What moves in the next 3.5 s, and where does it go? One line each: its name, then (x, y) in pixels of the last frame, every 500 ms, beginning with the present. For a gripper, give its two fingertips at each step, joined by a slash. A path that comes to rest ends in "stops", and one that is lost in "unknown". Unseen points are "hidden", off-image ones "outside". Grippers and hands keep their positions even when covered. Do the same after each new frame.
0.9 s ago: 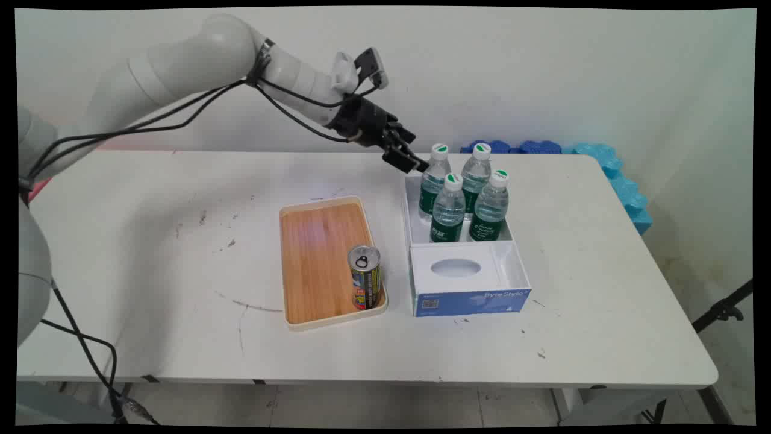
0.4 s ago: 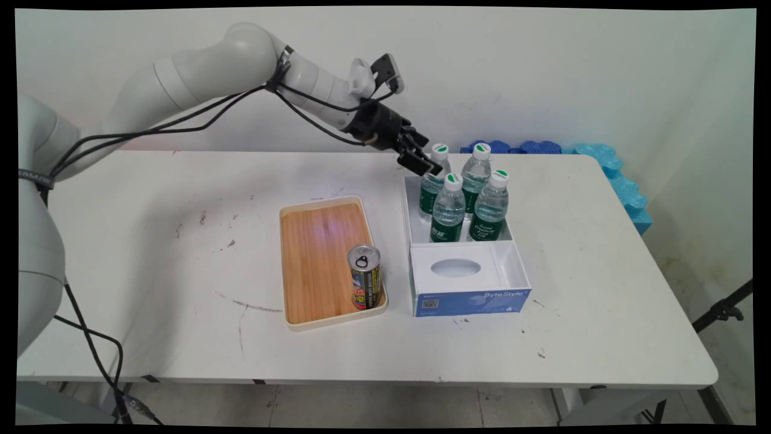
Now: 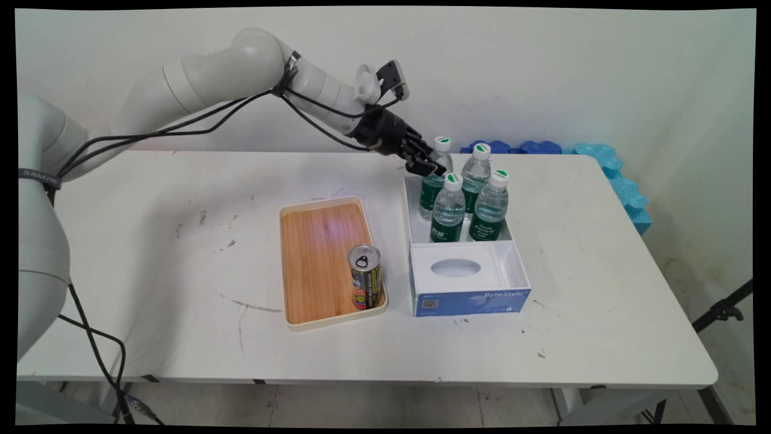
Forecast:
water bottle with green label: (435, 180) (435, 182) (433, 165) (411, 144) (367, 145) (331, 166) (328, 184) (336, 192)
black robot gripper: (446, 171)/(435, 153) (444, 175)/(435, 157) (440, 155)/(431, 136) (417, 134)/(408, 117) (372, 135)/(363, 117) (335, 156)/(325, 138) (331, 176)/(323, 158) (341, 186)/(330, 165)

